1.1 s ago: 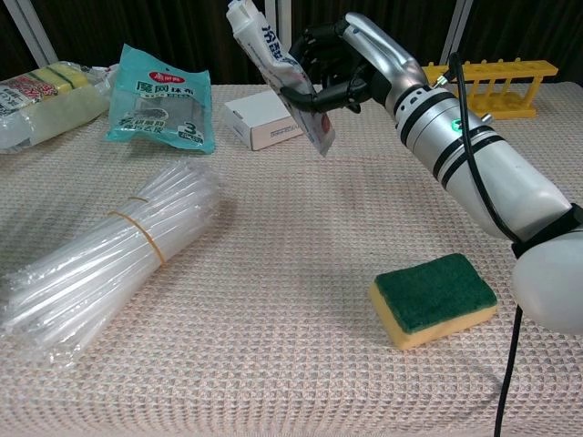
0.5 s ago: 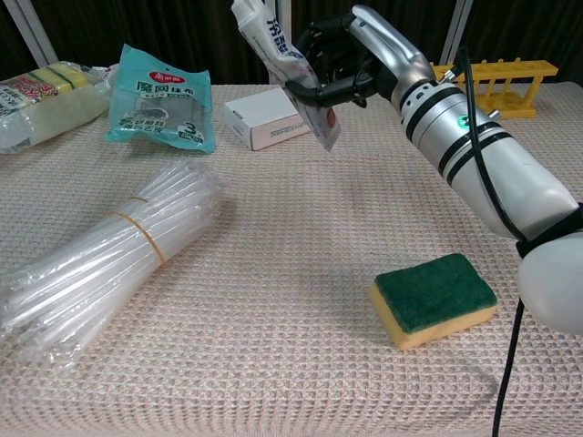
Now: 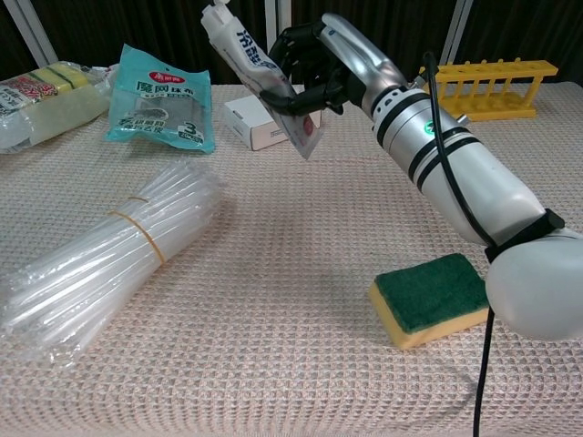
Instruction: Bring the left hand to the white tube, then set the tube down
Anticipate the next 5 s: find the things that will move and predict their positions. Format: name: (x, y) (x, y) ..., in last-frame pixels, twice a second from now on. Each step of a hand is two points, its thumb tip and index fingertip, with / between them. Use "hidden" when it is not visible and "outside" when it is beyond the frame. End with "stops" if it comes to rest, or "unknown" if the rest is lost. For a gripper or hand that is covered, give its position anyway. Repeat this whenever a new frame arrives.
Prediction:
white toothpaste tube: (261, 79) (247, 84) (242, 78) (249, 76) (248, 75) (244, 68) (244, 66) (246, 67) (250, 69) (253, 70) (359, 66)
right robot hand: (261, 94)/(267, 69) (247, 98)/(254, 74) (240, 91)/(250, 66) (246, 88)/(254, 64) (246, 87)/(254, 62) (242, 79)/(252, 54) (239, 74)/(251, 50) (237, 75)/(252, 47) (247, 82)/(257, 44) (251, 80)/(260, 43) (344, 76)/(368, 44)

